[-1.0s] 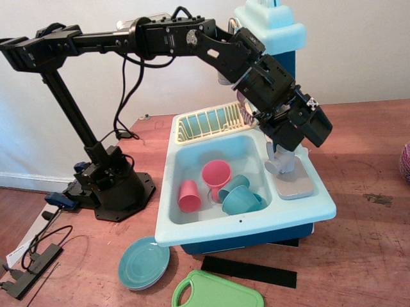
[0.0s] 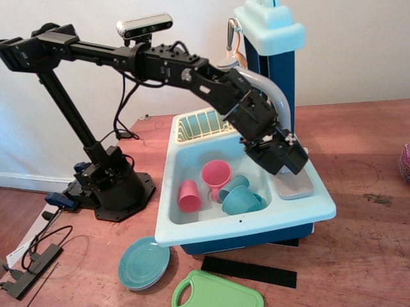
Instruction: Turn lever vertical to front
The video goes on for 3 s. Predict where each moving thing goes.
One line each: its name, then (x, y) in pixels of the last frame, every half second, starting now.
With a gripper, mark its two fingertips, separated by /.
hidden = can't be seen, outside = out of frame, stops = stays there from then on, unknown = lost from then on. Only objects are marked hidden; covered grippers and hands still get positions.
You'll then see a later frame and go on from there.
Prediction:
teal tumbler: (233, 188) (233, 188) (231, 188) (227, 189) (223, 190) (219, 191) (219, 191)
teal mug: (242, 201) (242, 201) (239, 202) (232, 204) (225, 206) (219, 207) (219, 207)
black robot gripper: (275, 173)/(297, 173) (258, 173)/(278, 170) (243, 172)/(260, 166) (230, 168)/(246, 160) (216, 164)/(231, 154) (217, 164)/(234, 153) (274, 177)/(305, 170)

